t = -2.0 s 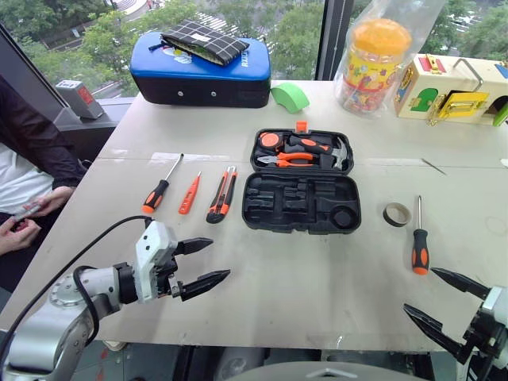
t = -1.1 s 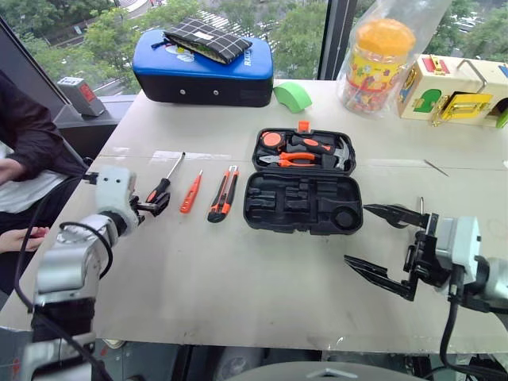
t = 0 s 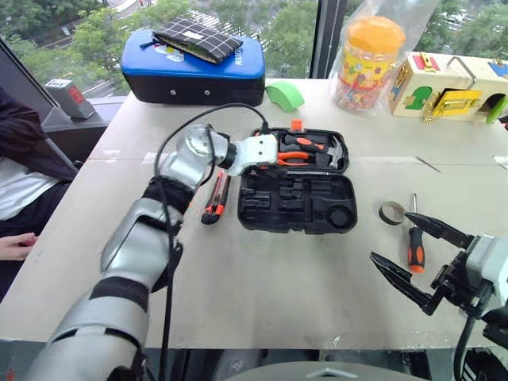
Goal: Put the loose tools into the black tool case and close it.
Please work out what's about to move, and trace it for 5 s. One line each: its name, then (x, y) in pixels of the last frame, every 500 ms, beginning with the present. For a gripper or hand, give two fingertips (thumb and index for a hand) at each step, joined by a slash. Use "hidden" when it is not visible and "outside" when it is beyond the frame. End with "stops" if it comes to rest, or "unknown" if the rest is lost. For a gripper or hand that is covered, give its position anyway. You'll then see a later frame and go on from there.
orange and black screwdriver: (286, 172) (279, 181) (279, 175) (279, 176) (281, 178) (283, 178) stops
left gripper: (275, 171)/(275, 175) (270, 179)/(270, 184) (271, 154)/(278, 168) (278, 158)/(278, 161) (279, 173)/(280, 177) (277, 180)/(278, 183) (283, 182)/(283, 186) (284, 158)/(286, 161) (285, 169)/(286, 173) (281, 165)/(283, 174) (275, 207)/(279, 242)
right gripper: (404, 214)/(370, 253) (408, 221)/(372, 260) (403, 221)/(368, 260) (399, 219)/(363, 257) (399, 220)/(363, 258) (398, 219)/(363, 257) (398, 214)/(364, 252) (397, 215)/(362, 252) (397, 213)/(362, 248) (415, 212)/(377, 233) (430, 232)/(406, 236)
hand on the left: (34, 235)/(37, 242) (34, 234)/(35, 244) (37, 230)/(38, 241) (40, 230)/(40, 241) (41, 231)/(41, 242) (43, 231)/(43, 241) (51, 227)/(49, 237) stops

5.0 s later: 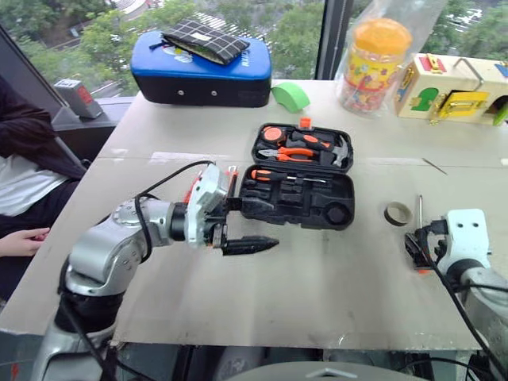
orange and black screwdriver: (421, 238) (423, 240) (337, 160) (303, 187) (305, 187) (305, 187) (306, 187) (307, 187) (308, 187) (313, 188) (313, 188)
orange voltage tester pen: (191, 193) (191, 193) (183, 196) (184, 196) (184, 196) (184, 196) (185, 197) (186, 196) (188, 193) (197, 180) (232, 169)
left gripper: (275, 207)/(279, 242) (275, 217)/(281, 257) (229, 214)/(247, 244) (217, 221)/(239, 254) (216, 223)/(240, 254) (215, 222)/(239, 253) (217, 220)/(240, 246) (210, 214)/(231, 229) (176, 197)/(195, 192) (193, 180)/(202, 182) (230, 167)/(233, 171)
right gripper: (430, 232)/(406, 236) (427, 243)/(418, 246) (340, 160)/(336, 164) (315, 183)/(312, 193) (315, 184)/(312, 193) (321, 172)/(319, 194) (318, 174)/(315, 185) (314, 186)/(311, 197) (330, 187)/(320, 233) (347, 195)/(330, 240) (365, 205)/(342, 247)
hand on the left: (49, 229)/(47, 240) (50, 229)/(48, 240) (37, 237)/(35, 248) (40, 234)/(38, 245) (41, 235)/(38, 245) (42, 235)/(39, 245) (42, 236)/(39, 246) (43, 235)/(40, 245) (43, 234)/(40, 244) (50, 228)/(46, 238) (52, 227)/(48, 237)

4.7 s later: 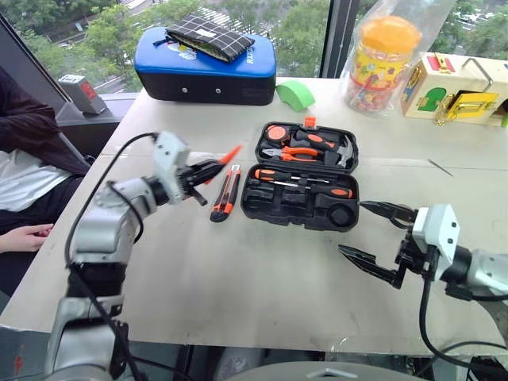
orange voltage tester pen: (221, 164) (238, 173) (255, 181) (269, 188) (268, 189) (269, 189) (268, 189) (269, 189) (273, 189) stops
orange and black utility knife: (225, 194) (224, 195) (223, 195) (221, 195) (218, 196) (219, 196) (219, 196) (220, 196) (224, 194) (251, 172) (273, 178)
left gripper: (220, 162)/(224, 165) (236, 171)/(239, 175) (252, 180)/(253, 184) (266, 181)/(266, 187) (268, 154)/(271, 164) (266, 175)/(267, 179) (257, 171)/(258, 175) (236, 173)/(245, 174) (215, 195)/(237, 191) (242, 171)/(255, 179) (261, 174)/(265, 189)
right gripper: (359, 203)/(338, 246) (370, 206)/(345, 248) (381, 209)/(351, 249) (389, 210)/(356, 249) (387, 202)/(355, 243) (385, 205)/(353, 245) (382, 206)/(350, 246) (374, 203)/(345, 244) (360, 198)/(337, 240) (361, 200)/(339, 242) (375, 206)/(351, 248)
hand on the left: (53, 226)/(49, 236) (51, 227)/(47, 237) (49, 228)/(45, 239) (46, 229)/(43, 240) (43, 231)/(40, 242) (44, 231)/(41, 242) (44, 231)/(40, 242) (45, 230)/(42, 241) (50, 227)/(47, 237) stops

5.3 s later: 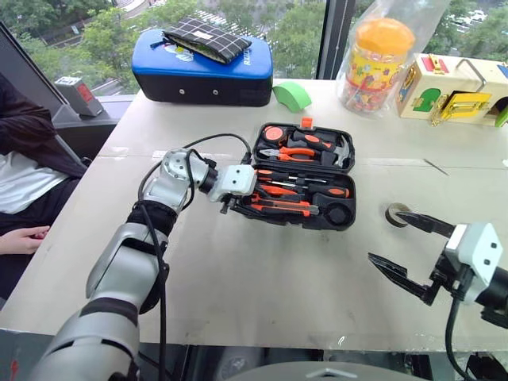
black tape roll: (398, 214) (396, 214) (394, 213) (391, 212) (391, 212) (392, 212) (387, 211) (395, 214) stops
left gripper: (264, 202)/(262, 215) (270, 202)/(268, 215) (266, 201)/(264, 214) (267, 201)/(266, 212) (279, 203)/(279, 208) (281, 204)/(281, 207) (273, 205)/(273, 208) (280, 202)/(280, 206) (281, 184)/(282, 187) (286, 197)/(286, 200) (276, 197)/(276, 199)
right gripper: (395, 214)/(368, 254) (403, 214)/(375, 256) (399, 211)/(371, 253) (396, 209)/(368, 251) (391, 207)/(364, 248) (388, 208)/(362, 249) (386, 212)/(361, 253) (379, 209)/(355, 252) (375, 210)/(352, 253) (375, 210)/(352, 252) (381, 208)/(355, 245)
hand on the left: (50, 228)/(46, 239) (48, 229)/(44, 240) (44, 231)/(41, 242) (42, 233)/(39, 244) (42, 233)/(39, 244) (45, 233)/(41, 244) (43, 238)/(37, 249) (56, 229)/(49, 241) (50, 229)/(46, 240) (53, 227)/(49, 238) (48, 232)/(43, 243)

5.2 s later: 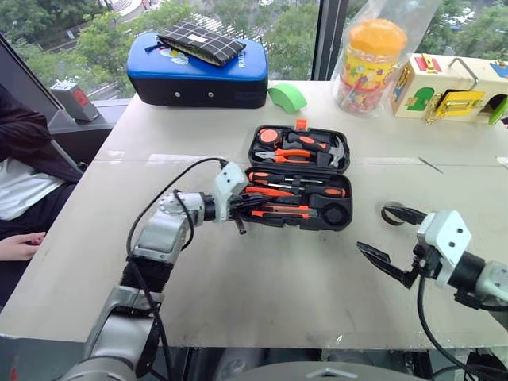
orange and black screwdriver: (284, 179) (285, 178) (287, 178) (285, 178) (284, 178) (284, 178) (284, 178) (286, 177) (285, 177) (280, 179) (283, 194)
orange and black screwdriver: (308, 189) (310, 188) (311, 187) (310, 188) (310, 188) (310, 188) (310, 188) (311, 188) (309, 188) (305, 189) (310, 203)
orange voltage tester pen: (270, 191) (271, 190) (272, 190) (271, 191) (270, 191) (270, 191) (270, 191) (271, 191) (270, 191) (266, 193) (270, 210)
orange and black utility knife: (281, 211) (282, 210) (283, 210) (282, 210) (282, 210) (282, 210) (282, 210) (283, 210) (282, 210) (279, 212) (284, 230)
black tape roll: (395, 214) (397, 213) (399, 214) (365, 213) (337, 213) (337, 211) (338, 211) (338, 214) (337, 213) (333, 213) (342, 229)
black tool case: (296, 179) (298, 177) (299, 177) (298, 177) (297, 178) (297, 178) (297, 178) (298, 178) (297, 177) (293, 178) (297, 192)
left gripper: (271, 197)/(272, 199) (278, 205)/(285, 223) (283, 212)/(297, 248) (266, 215)/(283, 248) (254, 217)/(272, 248) (250, 219)/(269, 249) (248, 216)/(268, 245) (236, 193)/(259, 209) (233, 155)/(250, 155) (252, 145)/(255, 148) (250, 159)/(251, 164)
right gripper: (383, 207)/(356, 243) (394, 203)/(376, 229) (399, 203)/(395, 223) (364, 202)/(358, 219) (336, 203)/(329, 218) (335, 201)/(329, 221) (336, 199)/(329, 227) (336, 181)/(329, 203) (337, 152)/(335, 156) (339, 149)/(339, 153) (344, 163)/(343, 167)
hand on the left: (45, 233)/(40, 245) (46, 231)/(42, 243) (48, 230)/(43, 242) (45, 232)/(41, 244) (44, 233)/(40, 244) (44, 233)/(39, 245) (43, 233)/(39, 245) (46, 231)/(42, 242) (45, 231)/(41, 243) (36, 236)/(33, 248) (35, 234)/(33, 246)

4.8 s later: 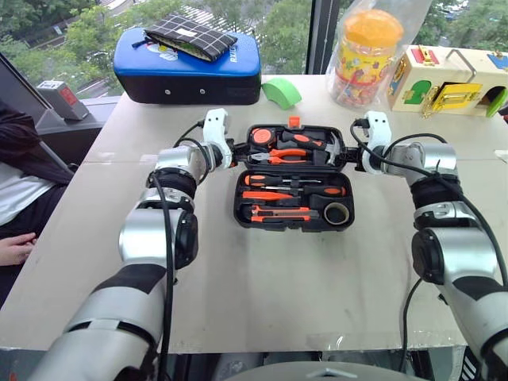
orange and black screwdriver: (281, 181) (287, 213) (292, 208) (298, 203) hidden hidden hidden hidden hidden hidden hidden
orange and black screwdriver: (306, 190) (314, 223) (320, 219) (325, 214) hidden hidden hidden hidden hidden hidden hidden
orange voltage tester pen: (268, 195) (275, 233) (279, 225) (283, 218) hidden hidden hidden hidden hidden hidden hidden
orange and black utility knife: (281, 214) (290, 255) (293, 247) (295, 240) hidden hidden hidden hidden hidden hidden hidden
black tape roll: (336, 214) (352, 252) (354, 248) (356, 245) hidden hidden hidden hidden hidden hidden hidden
black tool case: (294, 179) (302, 211) (308, 207) (315, 203) (304, 227) (302, 222) (317, 194) (316, 195) (314, 194) (312, 194) (298, 185)
left gripper: (251, 148)/(252, 153) (248, 175)/(249, 181) (252, 173)/(253, 177) (255, 171)/(257, 174) (183, 210)/(190, 227) (236, 242)/(237, 246) (261, 206)/(262, 210) (277, 197)/(278, 201) (283, 200)/(283, 203) (288, 202)/(289, 206) (287, 202)/(287, 206)
right gripper: (341, 152)/(341, 156) (348, 180)/(347, 184) (361, 183)/(360, 187) (375, 187)/(372, 190) (410, 265)/(407, 270) (333, 266)/(331, 270) (376, 210)/(375, 214) (354, 224)/(352, 228) (335, 224)/(333, 227) (321, 223)/(318, 226) (318, 166)/(315, 169)
hand on the left: (35, 234)/(33, 246) outside outside outside outside (29, 165)/(33, 175) (48, 170)/(53, 178) (48, 171)/(53, 180) (46, 175)/(51, 184) (45, 179)/(50, 187) (40, 184)/(44, 193)

